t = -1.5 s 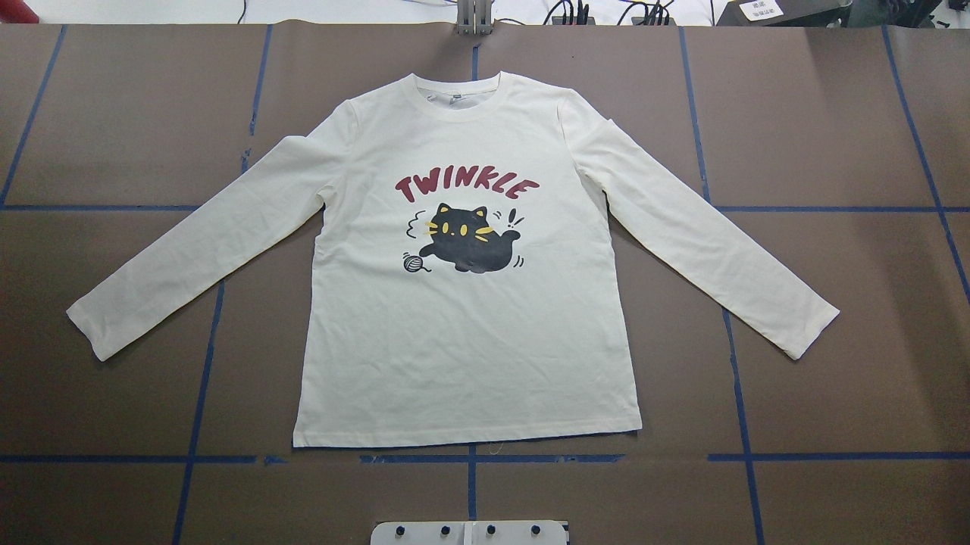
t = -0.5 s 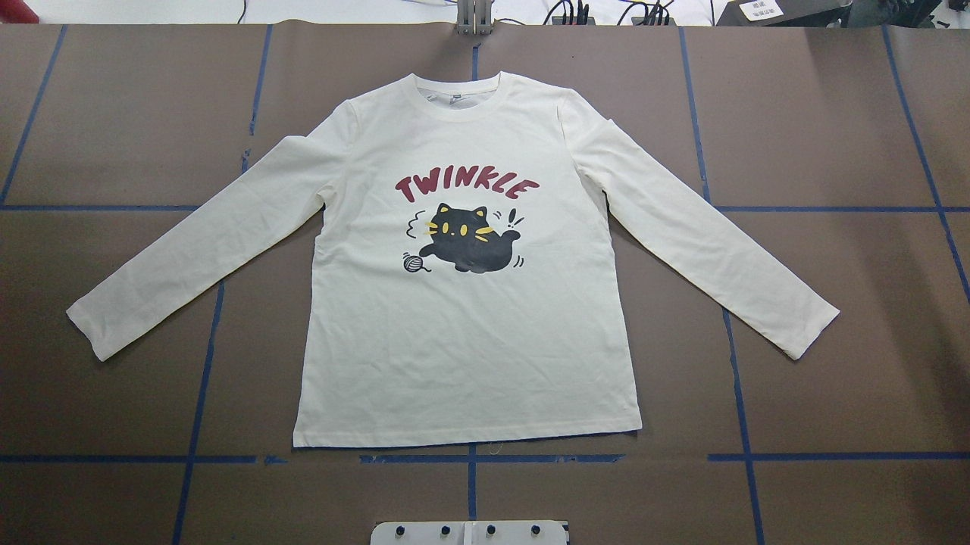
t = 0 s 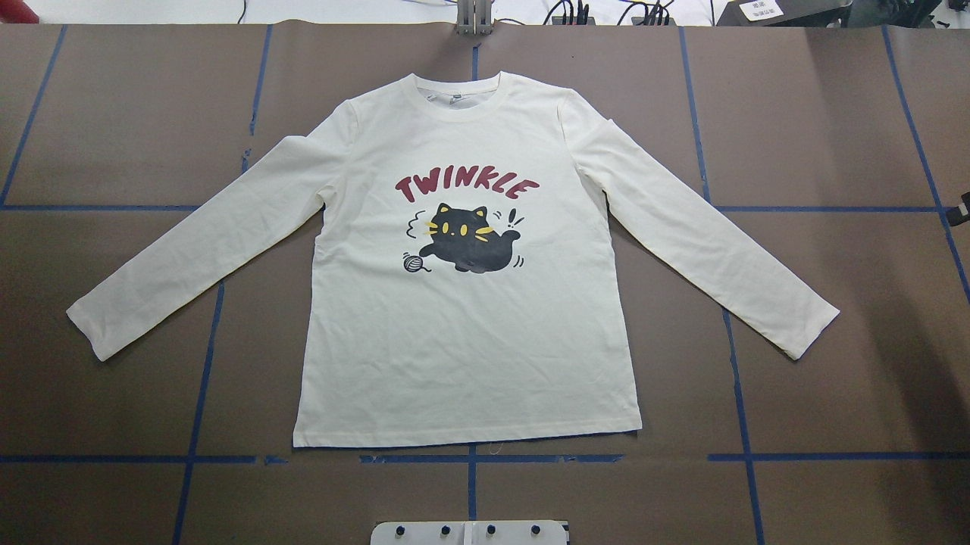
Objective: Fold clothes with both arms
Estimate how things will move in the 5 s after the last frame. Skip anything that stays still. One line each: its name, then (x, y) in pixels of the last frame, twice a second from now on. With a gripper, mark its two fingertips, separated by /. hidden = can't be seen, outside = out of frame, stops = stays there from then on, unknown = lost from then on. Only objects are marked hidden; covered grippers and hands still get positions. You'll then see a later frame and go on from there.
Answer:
white long-sleeve cat shirt: (464, 260) (464, 260) (464, 260) (464, 260) (464, 260) (464, 260) (464, 260) (458, 260) (448, 261) (438, 263) (433, 263)
robot's right gripper: (947, 223)/outside (848, 273)/(899, 275) (798, 302)/(850, 304) (792, 315)/(844, 317) (790, 324)/(841, 326) (797, 328)/(824, 329) (804, 326)/(805, 326) (764, 281)/(766, 281) (642, 173)/(644, 173) (477, 75)/(479, 76) (379, 113)/(380, 113)

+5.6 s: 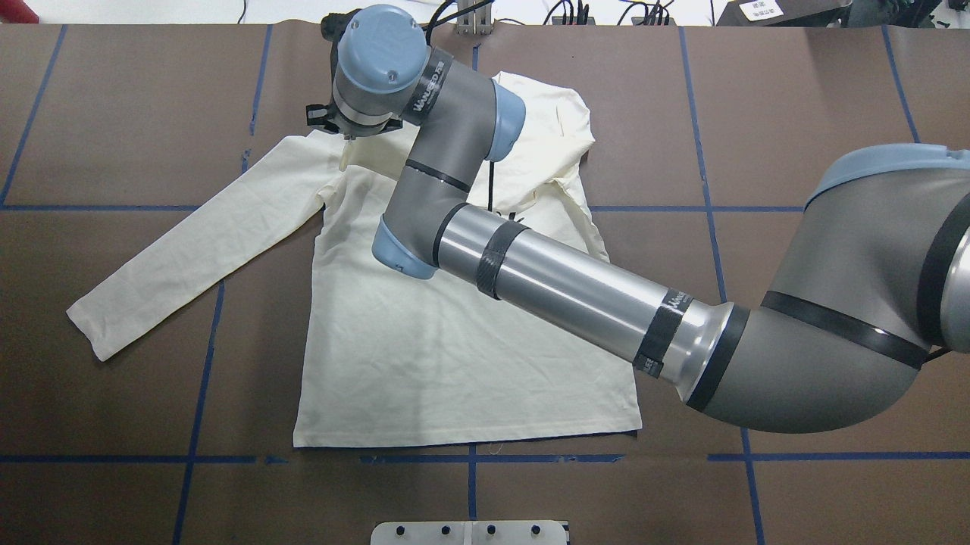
robot's left gripper: outside outside outside outside outside/(45, 247) (43, 304)/(102, 288) (51, 319)/(110, 302) (46, 324)/(104, 306) (50, 324)/(105, 307) (57, 325)/(105, 309) (65, 326)/(104, 313)
robot's right gripper: (323, 144)/(325, 144) (303, 149)/(321, 148) (284, 145)/(340, 146) (356, 125)/(419, 130) (522, 157)/(581, 156) (624, 196)/(682, 192) (633, 203)/(691, 199) stops

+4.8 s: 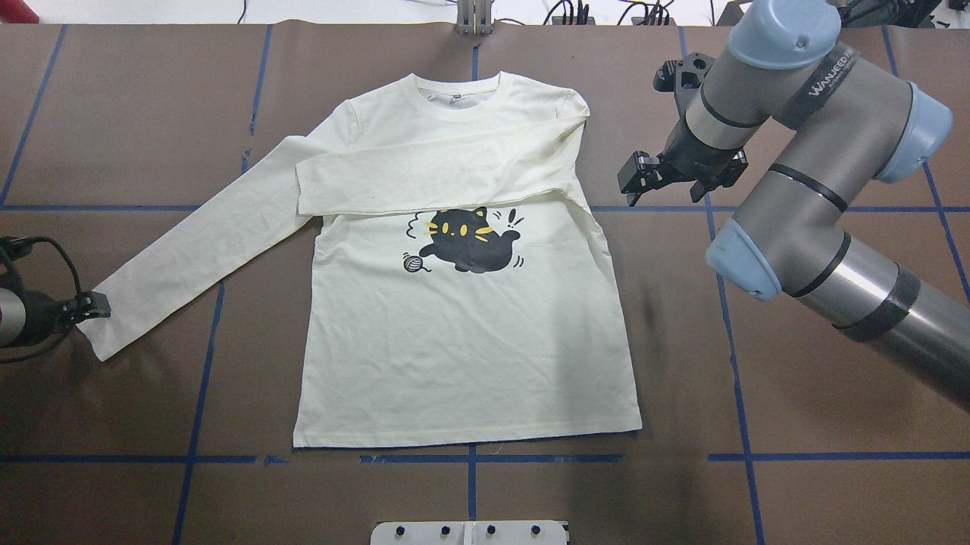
white long-sleeve cat shirt: (433, 263) (433, 263) (434, 263) (434, 263) (436, 263) (441, 263) (457, 266) stops
robot's left gripper: (62, 326)/(105, 311) (72, 324)/(102, 314) (90, 319)/(92, 318) (103, 320)/(104, 319) (142, 274)/(143, 273) (231, 179)/(232, 178) (387, 91)/(389, 90) (514, 112)/(515, 111) (559, 150)/(573, 143) (544, 165)/(593, 145) (478, 191)/(532, 178)
robot's right gripper: (631, 202)/(689, 198) (630, 202)/(689, 199) (631, 203)/(689, 199) (635, 204)/(693, 200) (679, 217)/(738, 214) (709, 219)/(769, 218) (746, 240)/(806, 238) (760, 247)/(819, 245) (757, 245)/(816, 243) (753, 243)/(813, 242) (708, 257)/(767, 260)

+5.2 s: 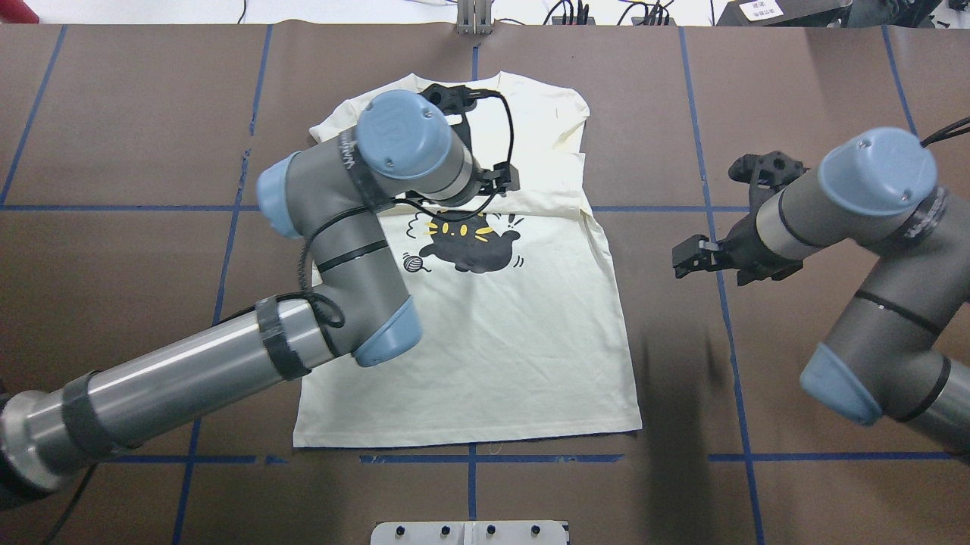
robot's left gripper: (444, 199)/(500, 191) (333, 224)/(392, 227) (278, 235)/(337, 244) (275, 236)/(335, 245) (276, 237)/(335, 246) (276, 237)/(336, 246) (277, 238)/(336, 246) (271, 249)/(330, 255) (256, 322)/(316, 311) (282, 398)/(335, 382) (283, 412)/(331, 397)
robot's right gripper: (679, 274)/(736, 280) (612, 344)/(668, 355) (597, 384)/(653, 392) (606, 394)/(661, 401) (609, 401)/(656, 407) (610, 406)/(652, 412) (626, 411)/(633, 412) (627, 418)/(629, 418) (622, 413)/(623, 413) stops

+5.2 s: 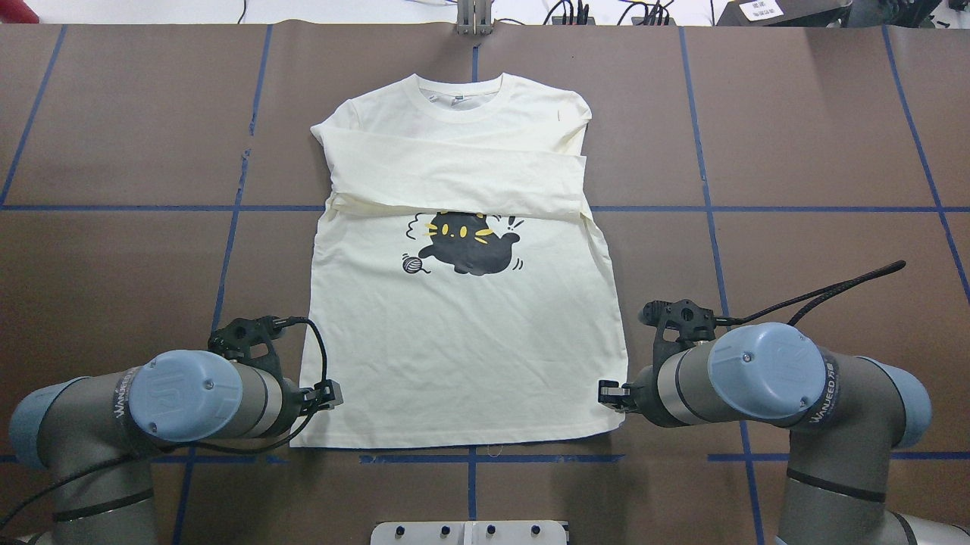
white long-sleeve cat shirt: (461, 269) (461, 269) (461, 269) (461, 269) (461, 269) (462, 271) (469, 291) (477, 359) (472, 371) (470, 324) (470, 290)
robot's left gripper: (282, 417)/(328, 403) (277, 429)/(322, 416) (283, 434)/(322, 423) (295, 432)/(314, 427) (301, 430)/(308, 428) (294, 430)/(295, 430) (290, 451)/(292, 451) (270, 541)/(271, 541) outside (251, 437)/(252, 437) (255, 349)/(256, 348)
robot's right gripper: (619, 405)/(620, 405) (619, 403)/(620, 403) (620, 401)/(621, 401) (621, 399)/(622, 399) (621, 398)/(622, 398) (623, 400)/(624, 400) (652, 425)/(654, 425) (690, 507)/(691, 508) (669, 480)/(670, 480) (664, 353)/(665, 354) (660, 269)/(662, 270)

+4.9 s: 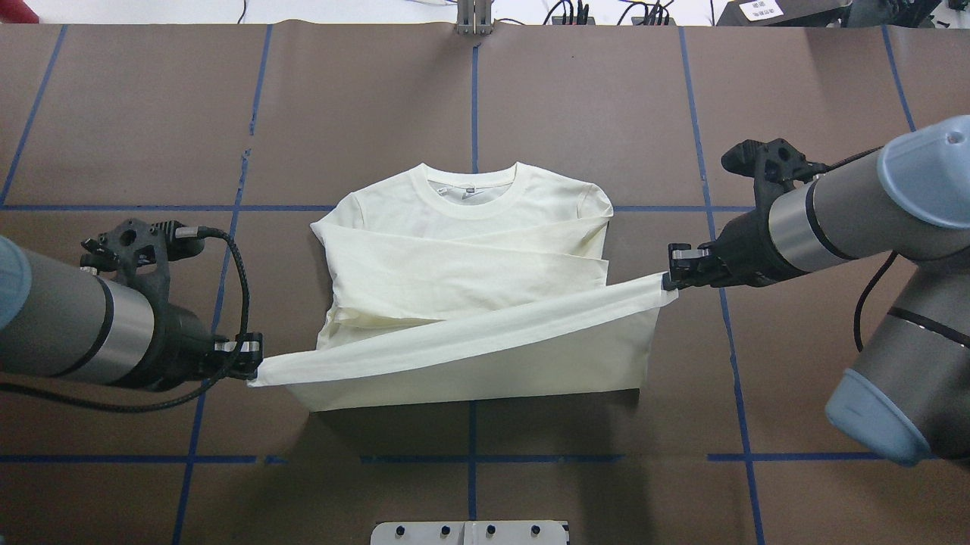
white long-sleeve cat shirt: (471, 294) (464, 279) (460, 268) (461, 264) stops
robot's left gripper: (252, 367)/(253, 367) (259, 274)/(260, 274) (283, 215)/(284, 214) (284, 188)/(285, 188) (283, 182)/(284, 181) (294, 177)/(295, 177) (277, 176)/(312, 166) (261, 172)/(320, 155) stops
robot's right gripper: (665, 283)/(667, 283) (641, 220)/(642, 220) (612, 175)/(613, 175) (613, 173)/(614, 174) (609, 172)/(610, 173) (600, 169)/(602, 170) (584, 167)/(624, 178) (593, 239)/(644, 251) (586, 292)/(637, 301) (589, 304)/(637, 312) (612, 320)/(619, 321)

